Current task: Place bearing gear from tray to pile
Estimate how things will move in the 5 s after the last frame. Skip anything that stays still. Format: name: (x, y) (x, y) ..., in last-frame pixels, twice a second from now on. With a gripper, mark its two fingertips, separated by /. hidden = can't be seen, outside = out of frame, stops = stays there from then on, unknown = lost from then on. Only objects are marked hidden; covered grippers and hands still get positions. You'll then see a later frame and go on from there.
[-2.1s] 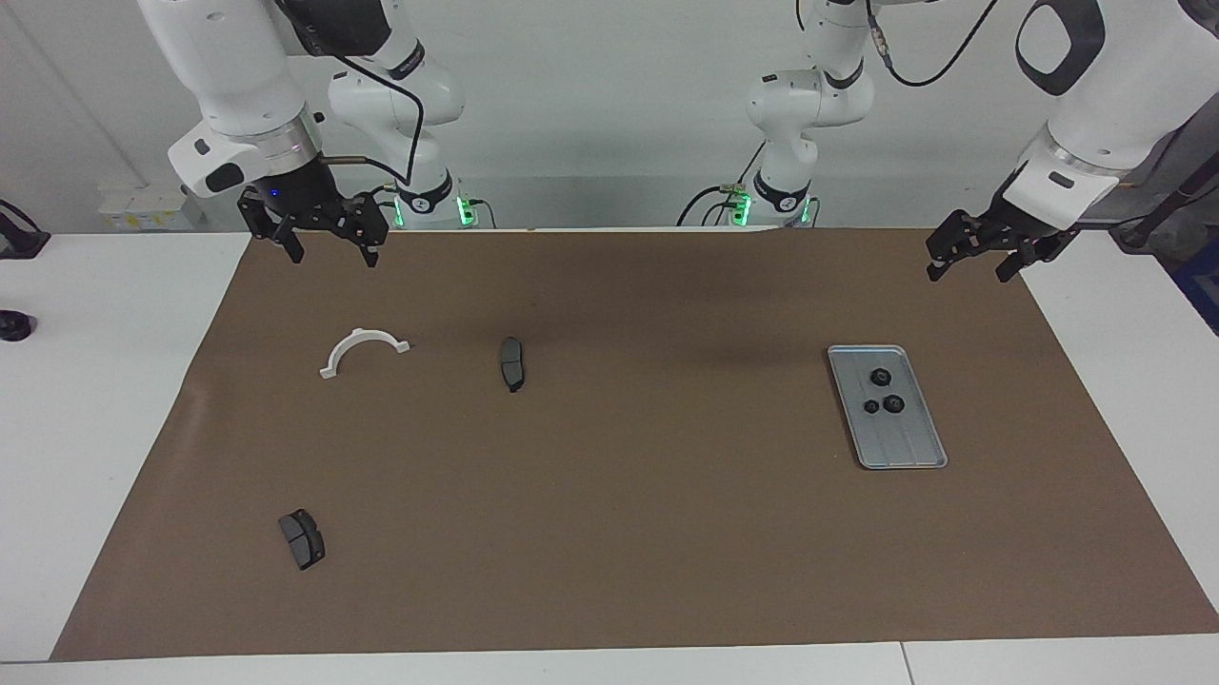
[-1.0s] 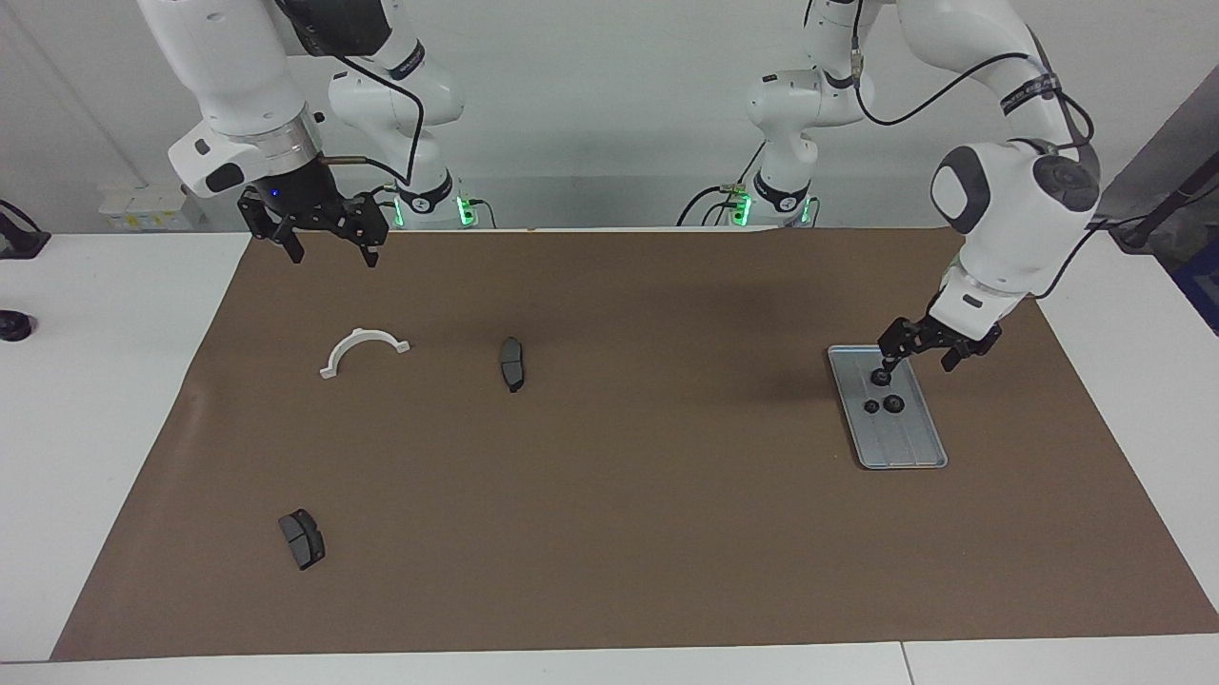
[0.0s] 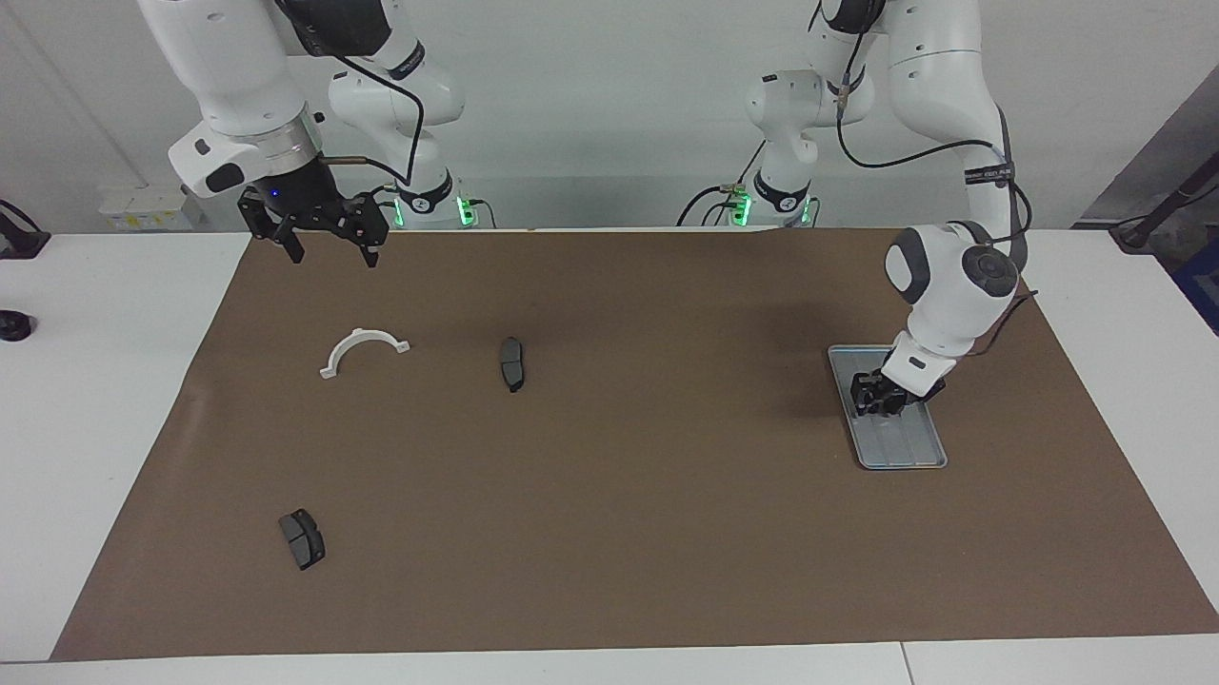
small black bearing gear: (870, 405) (870, 405) (867, 406) (803, 413) (690, 393) (626, 381) stops
robot's left gripper: (860, 414)/(892, 413) (861, 412)/(878, 412) (862, 412)/(874, 411) (831, 420)/(844, 419) (674, 392)/(687, 392) (606, 378)/(632, 379) (654, 406)/(705, 400) (829, 423)/(879, 413) (888, 416)/(937, 411) (889, 419)/(928, 415) (885, 419)/(920, 416)
robot's right gripper: (300, 258)/(369, 262) (300, 258)/(369, 262) (300, 258)/(369, 262) (300, 258)/(369, 262) (300, 258)/(369, 262) (300, 258)/(369, 262) (301, 258)/(370, 262) (350, 269)/(418, 268) (445, 303)/(507, 299) (531, 355)/(587, 354) (581, 373)/(633, 376)

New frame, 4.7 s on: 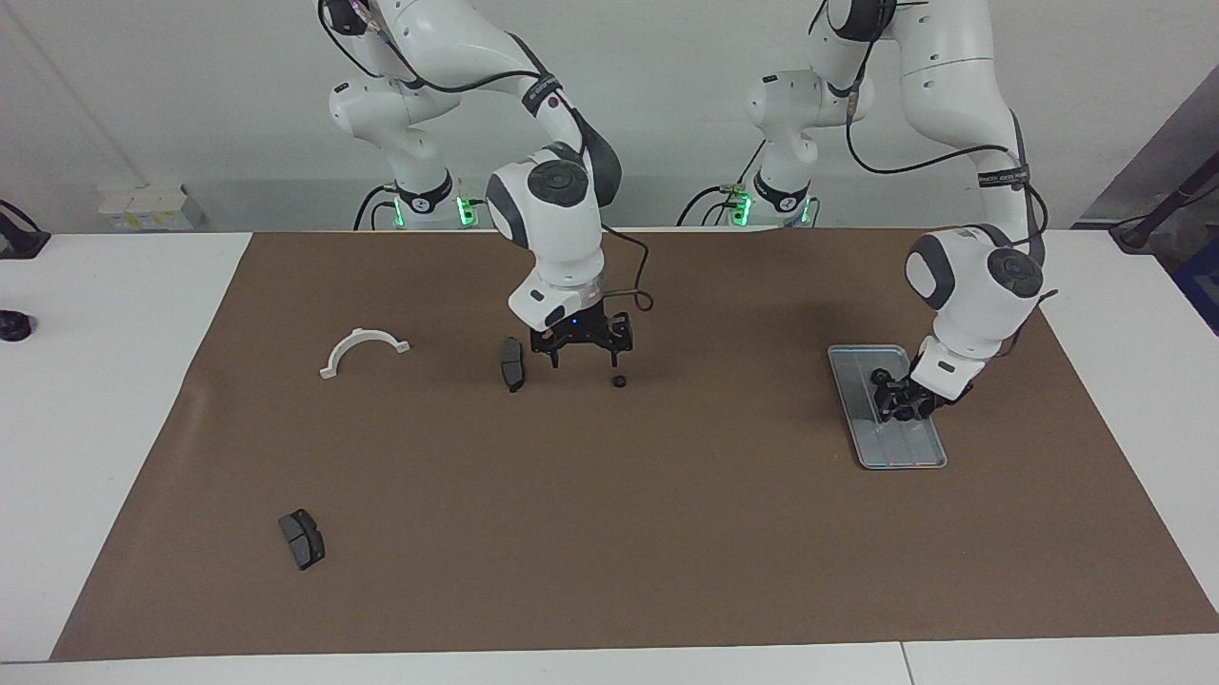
small black bearing gear: (619, 381) (619, 381) (619, 381) (621, 384) (594, 397) (514, 413) (424, 428) (375, 428) stops
black bearing gear: (903, 411) (903, 411) (903, 411) (904, 414) (856, 418) (748, 402) (632, 382) stops
robot's left gripper: (886, 420)/(923, 417) (886, 419)/(918, 416) (892, 418)/(910, 417) (895, 421)/(914, 419) (861, 426)/(879, 424) (695, 402)/(714, 401) (620, 386)/(639, 386) (639, 403)/(686, 399) (823, 412)/(861, 403) (851, 392)/(888, 387) (864, 379)/(900, 376)
robot's right gripper: (555, 364)/(610, 363) (590, 382)/(641, 385) (606, 385)/(646, 389) (614, 388)/(629, 389) (595, 398)/(608, 400) (497, 417)/(511, 420) (416, 430)/(430, 432) (355, 429)/(369, 430) (360, 420)/(415, 420) (473, 399)/(528, 397) (577, 380)/(629, 379)

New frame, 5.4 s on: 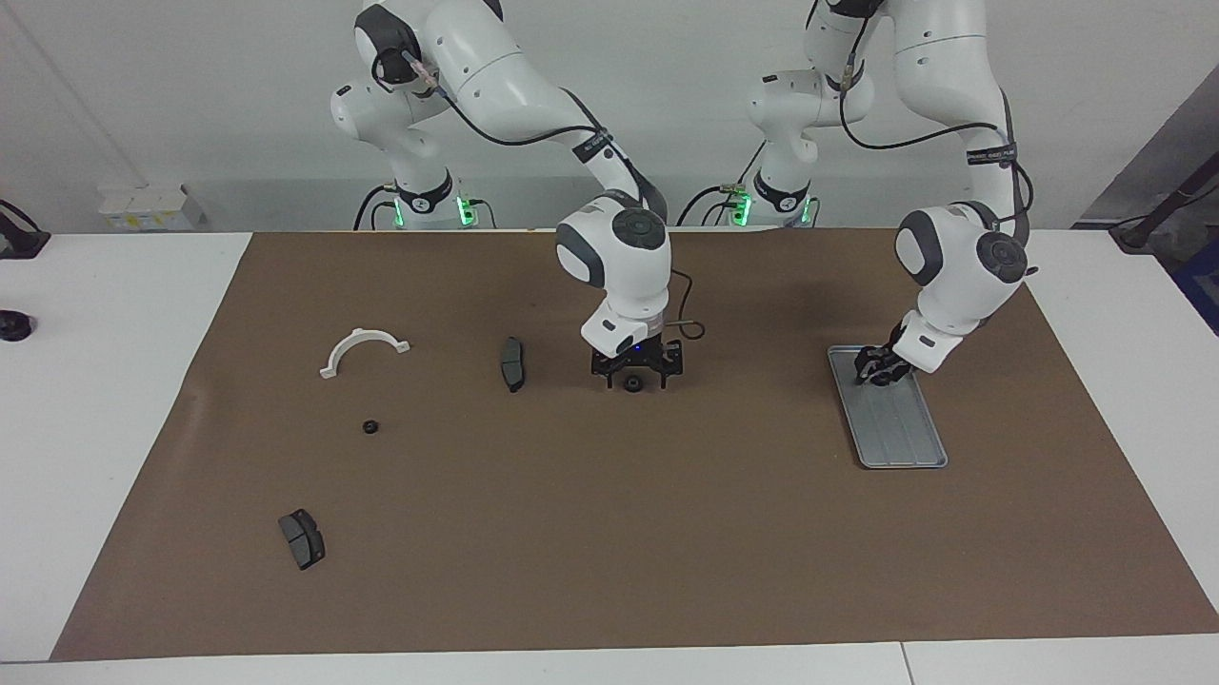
black bearing gear: (632, 382) (632, 382) (615, 386) (534, 400) (454, 402) stops
black bearing gear: (880, 377) (880, 377) (875, 382) (821, 392) (662, 382) (637, 389) stops
robot's left gripper: (863, 382)/(896, 379) (870, 382)/(889, 380) (882, 385)/(900, 384) (808, 402)/(827, 399) (649, 386)/(669, 385) (616, 386)/(657, 386) (724, 388)/(781, 383) (857, 340)/(916, 334) (884, 287)/(944, 282) stops
robot's right gripper: (611, 386)/(660, 386) (618, 387)/(652, 387) (618, 389)/(637, 390) (516, 403)/(536, 404) (442, 404)/(461, 405) (425, 399)/(477, 400) (471, 391)/(525, 389) (562, 387)/(614, 385) (608, 388)/(657, 387) (617, 391)/(655, 391) (623, 394)/(648, 394)

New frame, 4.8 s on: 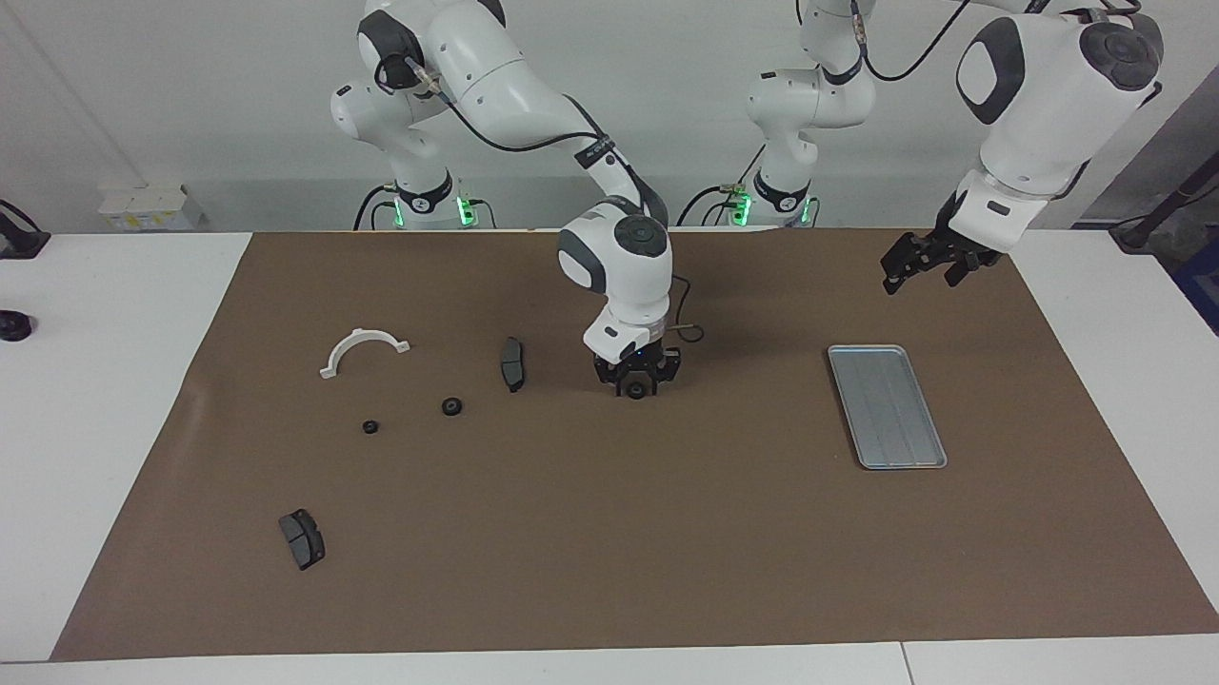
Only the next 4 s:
black bearing gear: (636, 390) (634, 394) (556, 431) (468, 472) (425, 498) (417, 507) stops
robot's right gripper: (619, 393)/(652, 393) (624, 397)/(643, 397) (545, 436)/(566, 436) (445, 474)/(466, 475) (403, 503)/(424, 504) (386, 502)/(437, 505) (350, 440)/(414, 445) (285, 314)/(357, 322) (269, 259)/(339, 267)

